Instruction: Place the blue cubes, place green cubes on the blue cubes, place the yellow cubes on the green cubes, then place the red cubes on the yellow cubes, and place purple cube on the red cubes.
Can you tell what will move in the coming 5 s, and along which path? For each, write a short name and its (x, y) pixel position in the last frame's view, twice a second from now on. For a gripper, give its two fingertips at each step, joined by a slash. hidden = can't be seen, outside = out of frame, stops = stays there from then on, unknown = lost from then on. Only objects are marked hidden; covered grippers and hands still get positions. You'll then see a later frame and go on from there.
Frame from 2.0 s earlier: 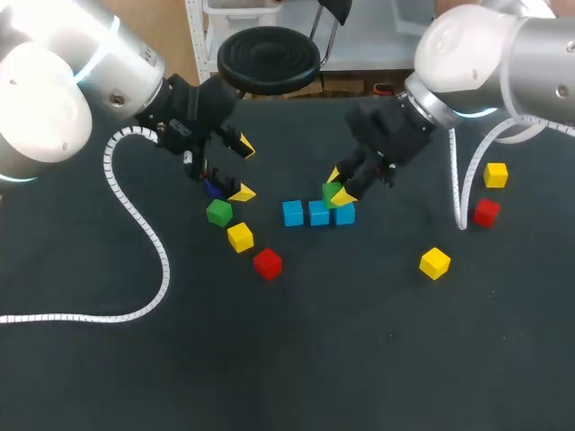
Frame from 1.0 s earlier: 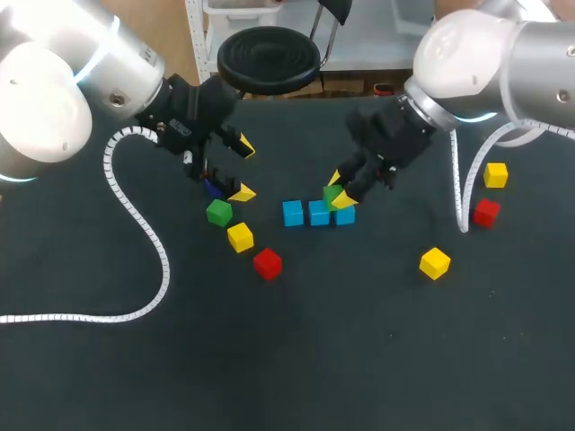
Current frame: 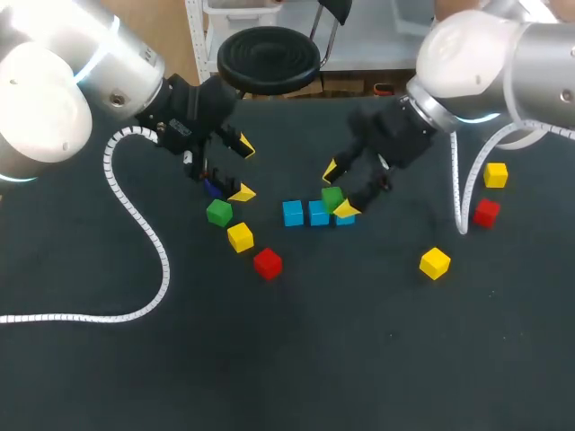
robot's left gripper: (249, 155)/(249, 195) (249, 155)/(249, 195) (249, 155)/(249, 195) (249, 155)/(249, 195) (249, 155)/(249, 195) (249, 155)/(249, 195) (252, 147)/(244, 191) (222, 161)/(201, 205) (217, 188)/(189, 226) (220, 199)/(195, 238) (221, 204)/(196, 245)
robot's right gripper: (337, 213)/(328, 182) (353, 209)/(344, 173) (367, 208)/(360, 169) (378, 208)/(372, 168) (379, 209)/(369, 168) stops

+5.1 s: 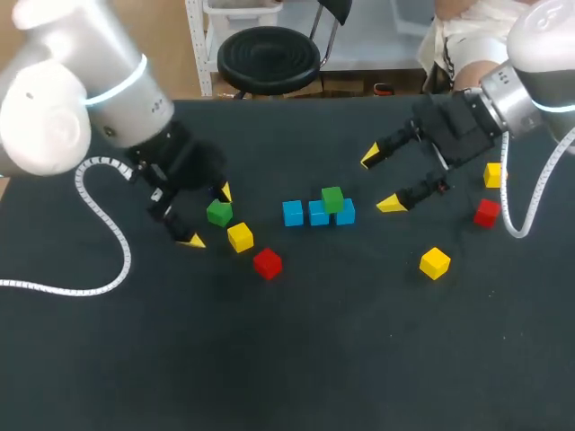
robot's left gripper: (226, 203)/(201, 243) (233, 198)/(209, 236) (231, 194)/(209, 232) (224, 195)/(205, 233) (218, 193)/(201, 230) (219, 192)/(204, 228) (221, 190)/(206, 226) (218, 196)/(209, 220) (213, 208)/(213, 209) (218, 195)/(208, 220) (235, 189)/(213, 226)

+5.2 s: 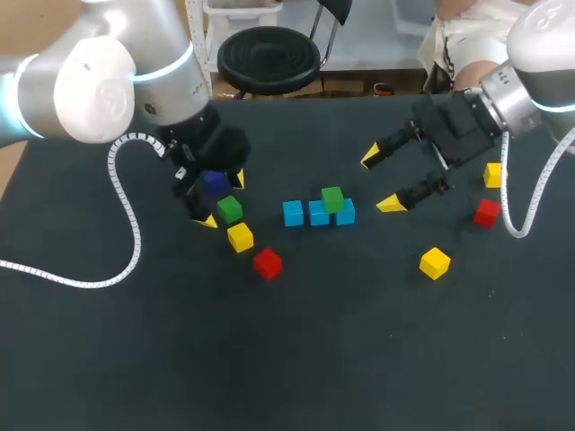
green cube: (229, 209) (228, 210) (228, 211) (227, 212) (227, 213) (230, 211) (236, 205) (247, 203) (249, 205) (252, 203) (267, 214)
robot's left gripper: (238, 188)/(213, 224) (241, 191)/(215, 226) (233, 199)/(219, 218) (230, 198)/(216, 218) (228, 198)/(214, 220) (222, 198)/(218, 210) (223, 189)/(223, 202) (240, 192)/(240, 206) (239, 196)/(239, 210) (243, 193)/(243, 207) (255, 202)/(256, 217)

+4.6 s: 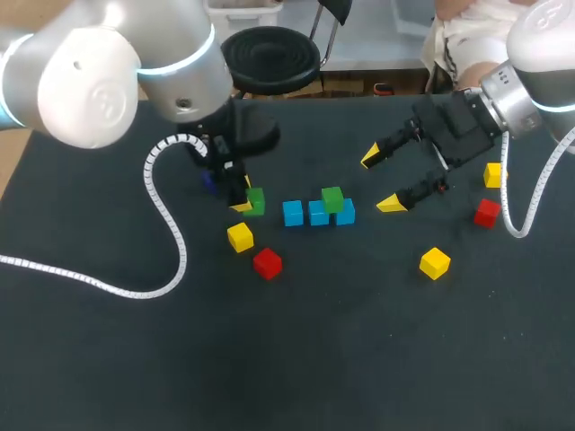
green cube: (253, 202) (270, 216) (284, 214) (298, 211) (299, 209) (308, 214) (310, 215) (311, 211) (309, 209) (305, 208) (304, 205)
robot's left gripper: (244, 192)/(244, 206) (261, 206)/(262, 221) (277, 208)/(279, 222) (288, 201)/(291, 215) (289, 199)/(292, 213) (298, 203)/(301, 217) (299, 206)/(303, 220) (302, 203)/(307, 217) (298, 199)/(303, 212) stops

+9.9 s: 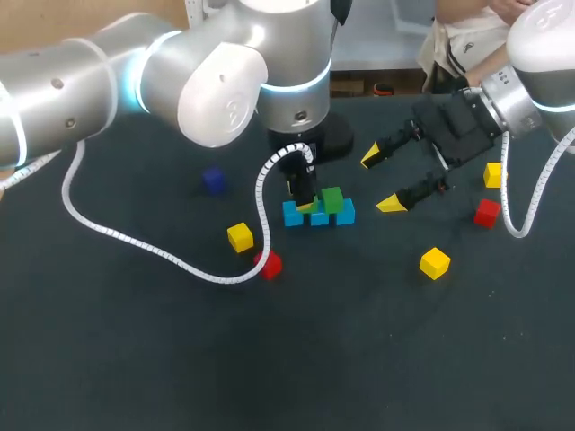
robot's left gripper: (296, 192)/(301, 205) (294, 188)/(303, 212) (294, 177)/(308, 217) (297, 187)/(304, 208) (298, 190)/(303, 203) stops

